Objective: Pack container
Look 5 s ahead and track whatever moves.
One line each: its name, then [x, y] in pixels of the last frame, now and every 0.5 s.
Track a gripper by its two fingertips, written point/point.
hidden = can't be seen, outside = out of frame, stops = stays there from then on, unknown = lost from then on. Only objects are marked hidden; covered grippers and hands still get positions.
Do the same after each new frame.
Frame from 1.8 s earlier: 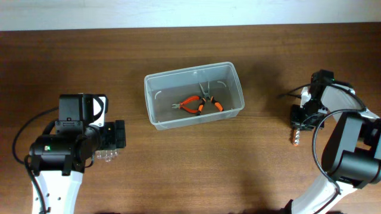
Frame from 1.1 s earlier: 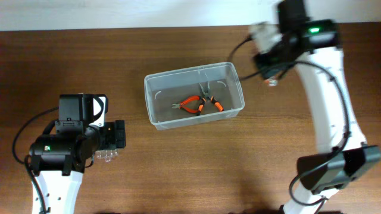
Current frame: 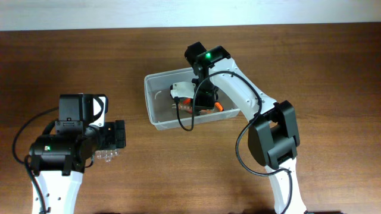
orange socket rail: [195, 109] [199, 117] [199, 117] [199, 117] [199, 117] [198, 115] stops
robot's left gripper: [91, 132]/[123, 131] [92, 132]/[123, 131] [138, 119]/[151, 122] [170, 130]/[170, 130] [169, 125]/[169, 125] [162, 123]/[162, 123] [154, 116]/[154, 116] [137, 109]/[149, 112] [60, 139]/[96, 130] [78, 144]/[109, 134] [86, 142]/[114, 133]
robot's right gripper: [195, 111]/[195, 107] [197, 109]/[198, 97] [260, 45]/[260, 45] [285, 45]/[285, 45] [284, 47]/[284, 47] [284, 47]/[284, 47] [284, 47]/[284, 47] [287, 48]/[303, 42] [335, 57]/[371, 64] [323, 63]/[356, 69] [321, 65]/[354, 72]

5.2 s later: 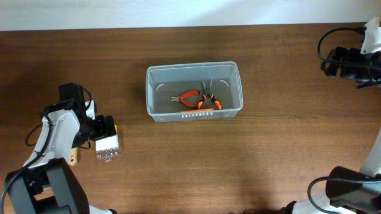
pack of colourful screwdrivers: [107, 142] [107, 142] [107, 142] [107, 142] [108, 143] [110, 143] [111, 143] [129, 128] [152, 111] [175, 93] [177, 97]
robot's left gripper: [86, 141]/[114, 133] [98, 137]/[126, 132] [95, 137]/[123, 133] [97, 140]/[124, 135] [98, 142]/[126, 138] [101, 142]/[126, 138] [104, 142]/[123, 139] [104, 136]/[123, 132] [117, 71]/[137, 80] [179, 62]/[185, 82] [179, 90]/[184, 107]

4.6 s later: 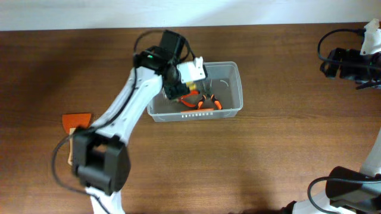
pack of colourful screwdrivers: [180, 89] [176, 99] [172, 106] stops
robot's left gripper: [180, 73]/[185, 91] [179, 92]/[184, 108] [175, 88]/[184, 111] [113, 69]/[140, 89] [53, 118]/[95, 122] [51, 137]/[84, 131] [62, 140]/[90, 137] [67, 145]/[94, 142] [67, 146]/[93, 143] [72, 145]/[89, 144] [75, 149]/[87, 147]

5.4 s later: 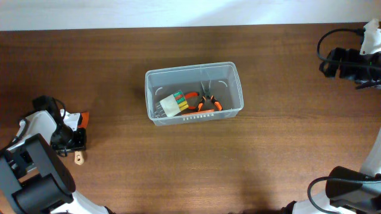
orange scraper with wooden handle: [76, 135] [79, 133] [82, 132] [97, 81] [170, 55] [197, 81] [199, 89] stops
robot's left gripper: [78, 151]/[86, 149] [80, 151]/[84, 150] [83, 148]/[87, 147] [84, 103]/[88, 103] [165, 63]/[167, 67] [183, 91]/[184, 95] [177, 84]/[185, 105] [143, 55]/[163, 77] [87, 49]/[119, 61] [69, 78]/[106, 87] [75, 119]/[112, 123]
robot's right gripper: [319, 67]/[352, 75] [319, 67]/[352, 75] [319, 67]/[352, 75] [319, 67]/[352, 75] [319, 67]/[352, 75] [319, 67]/[352, 75] [319, 67]/[352, 75] [283, 59]/[316, 54] [273, 22]/[309, 10] [286, 70]/[323, 61] [281, 124]/[317, 116]

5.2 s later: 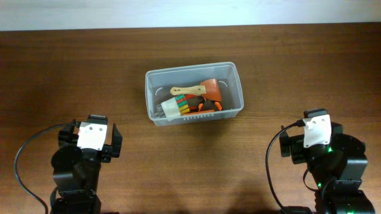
robot's left gripper: [77, 120]/[114, 125] [79, 122]/[115, 127] [79, 122]/[115, 127] [79, 122]/[115, 128] [79, 123]/[115, 128] [79, 123]/[115, 128] [79, 123]/[115, 128] [79, 123]/[115, 128] [94, 132]/[128, 141] [105, 131]/[140, 140] [100, 134]/[133, 135]
robot's right gripper: [283, 127]/[319, 120] [283, 128]/[319, 121] [288, 129]/[325, 123] [286, 134]/[324, 132] [270, 130]/[303, 128] stops

